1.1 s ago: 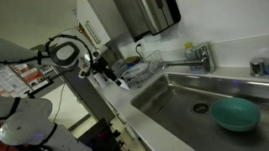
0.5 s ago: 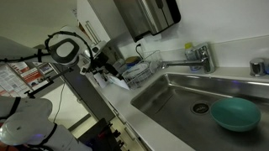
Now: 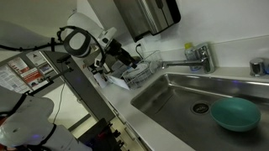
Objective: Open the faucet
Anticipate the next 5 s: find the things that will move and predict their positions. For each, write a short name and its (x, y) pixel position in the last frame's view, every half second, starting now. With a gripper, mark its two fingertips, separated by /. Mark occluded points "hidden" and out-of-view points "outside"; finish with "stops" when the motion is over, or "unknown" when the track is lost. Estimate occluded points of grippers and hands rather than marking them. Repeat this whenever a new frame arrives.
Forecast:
gripper: (136, 67)/(134, 61) (149, 70)/(148, 61) (151, 69)/(152, 57) (161, 71)/(166, 56) (165, 72)/(173, 59) (175, 71)/(182, 57) (180, 70)/(182, 55) (183, 68)/(184, 53) (191, 64)/(190, 48) (195, 61)/(193, 45) (191, 61)/(189, 46)

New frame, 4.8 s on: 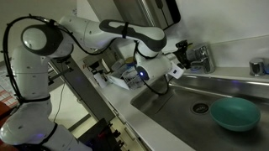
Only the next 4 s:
gripper: (193, 61)/(191, 46) (191, 61)/(188, 47) (190, 58)/(187, 44) (193, 56)/(189, 42) (195, 53)/(191, 38) (193, 54)/(189, 40) (193, 51)/(191, 42) (193, 50)/(193, 49) (193, 49)/(193, 48)

